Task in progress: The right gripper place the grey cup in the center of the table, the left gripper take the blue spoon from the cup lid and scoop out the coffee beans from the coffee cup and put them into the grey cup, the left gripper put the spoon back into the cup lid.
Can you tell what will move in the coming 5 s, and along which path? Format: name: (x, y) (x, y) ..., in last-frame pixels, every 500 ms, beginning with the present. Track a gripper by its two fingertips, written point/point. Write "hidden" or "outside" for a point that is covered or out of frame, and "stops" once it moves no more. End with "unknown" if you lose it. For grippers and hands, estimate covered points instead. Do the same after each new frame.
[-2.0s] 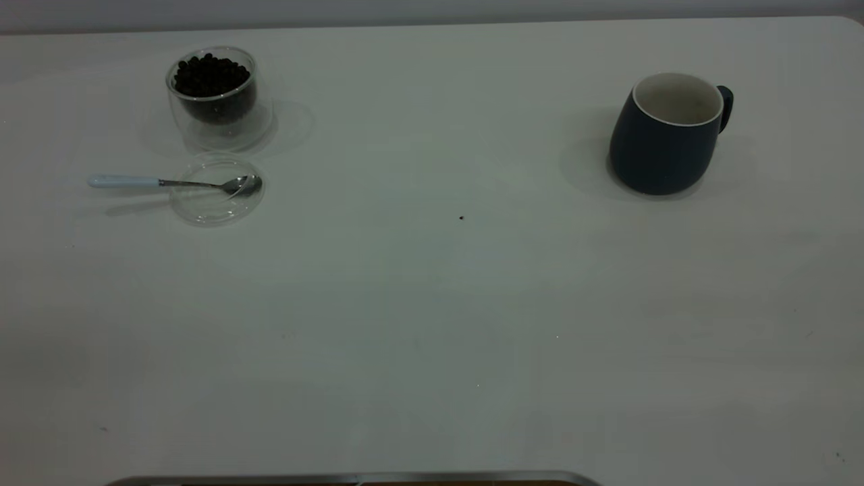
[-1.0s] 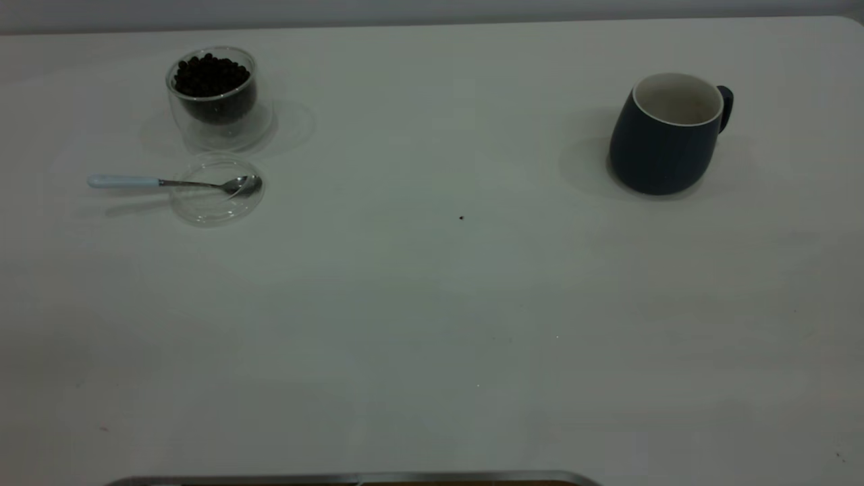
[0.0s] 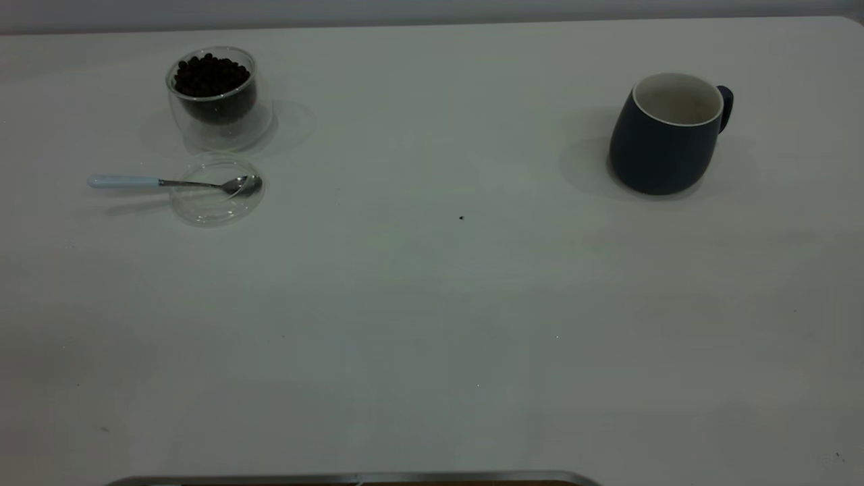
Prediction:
dark grey mug: (670, 134) (670, 134) (670, 134) (670, 134) (670, 134) (628, 139) (578, 146) (527, 151) (477, 156) (444, 159) (444, 159)
robot's right gripper: outside outside outside outside (797, 166)/(812, 115) (747, 159)/(754, 111) (664, 165)/(668, 116) (519, 177)/(533, 125) (468, 152)/(492, 101) outside outside

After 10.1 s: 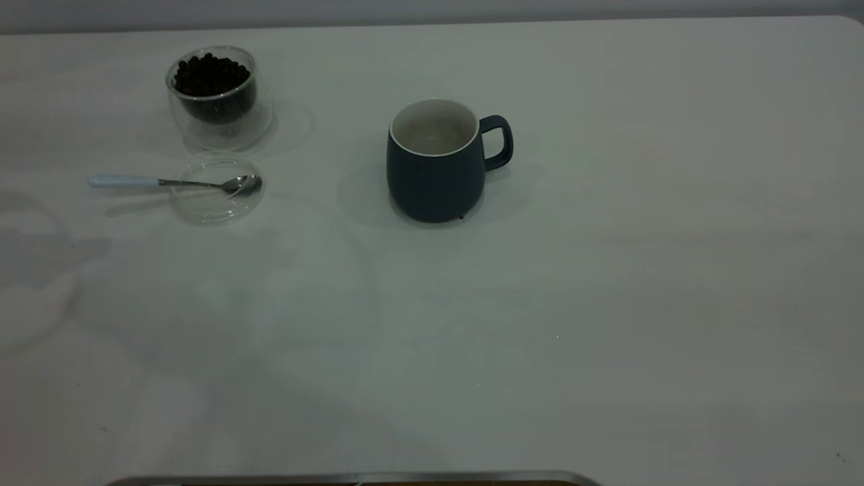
blue-handled spoon: (175, 184) (175, 184) (175, 184) (175, 184) (176, 182) (178, 179) (178, 174) (154, 142) (129, 110) (126, 34) (127, 14)
robot's left gripper: outside outside (24, 179)/(33, 139) (81, 190)/(88, 151) (131, 189)/(137, 150) (139, 187)/(144, 158) (141, 176)/(142, 169) (117, 164)/(119, 157) (76, 101)/(78, 95) (69, 13)/(71, 8) outside

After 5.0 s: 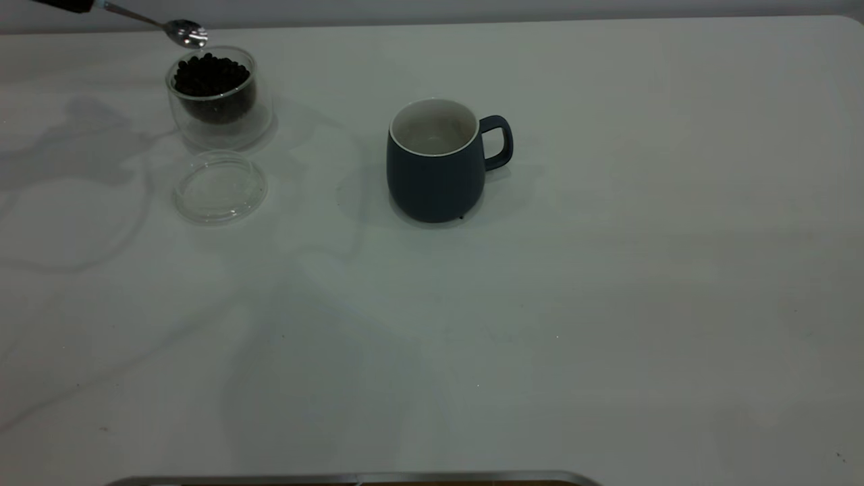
blue-handled spoon: (127, 14) (145, 22) (157, 55) (161, 68) (160, 73) (154, 67) (147, 60) (160, 65) (167, 72) (150, 53) (164, 39)
robot's left gripper: outside (104, 5)/(108, 5) (121, 44)/(125, 44) (123, 57)/(128, 55) (124, 62)/(130, 57) (122, 56)/(128, 48) (101, 48)/(106, 40) (122, 59)/(125, 51) (135, 71)/(137, 62) (101, 63)/(101, 53) (95, 39)/(95, 29)

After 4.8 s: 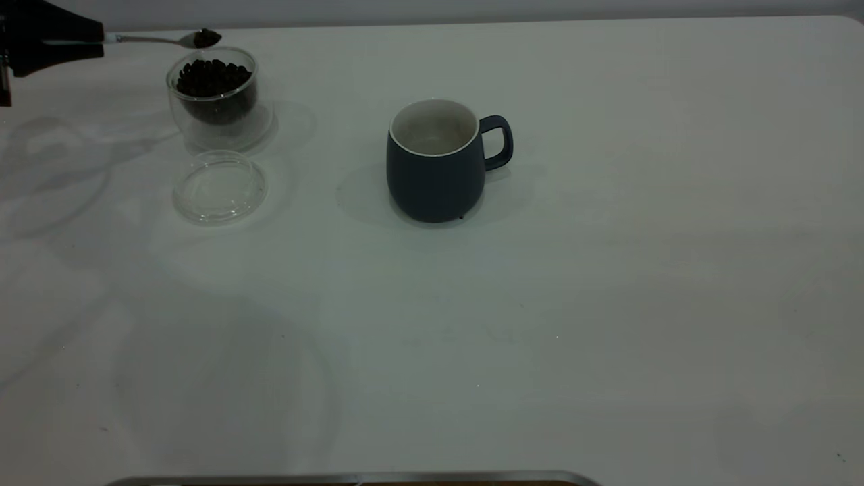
blue-handled spoon: (138, 39) (204, 39) (271, 38) (329, 40) (351, 51) (374, 61) (381, 62) (304, 64) (201, 74) (143, 110) (136, 159)
robot's left gripper: (94, 42)/(93, 31) (126, 40)/(126, 29) (208, 26)/(209, 15) (289, 35)/(291, 25) (314, 53)/(316, 43) (328, 55)/(329, 49) (341, 56)/(342, 54) (248, 66)/(250, 60) (152, 46)/(156, 39) (85, 93)/(89, 85) (83, 146)/(87, 138)

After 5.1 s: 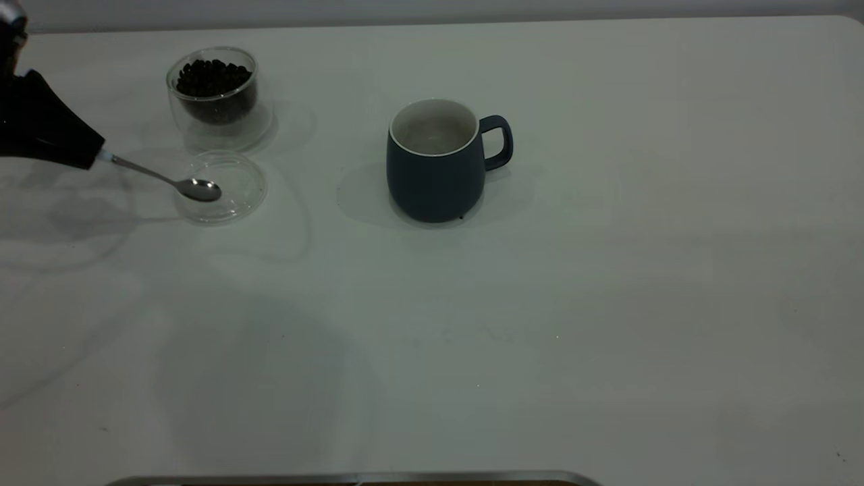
blue-handled spoon: (136, 167) (145, 162) (160, 154) (180, 156) (186, 166) (192, 177) stops
robot's left gripper: (86, 151)/(90, 144) (98, 148)/(102, 140) (120, 138)/(124, 131) (147, 152)/(151, 145) (157, 166)/(162, 157) (141, 182)/(165, 155) (85, 120)/(113, 94) outside outside outside outside

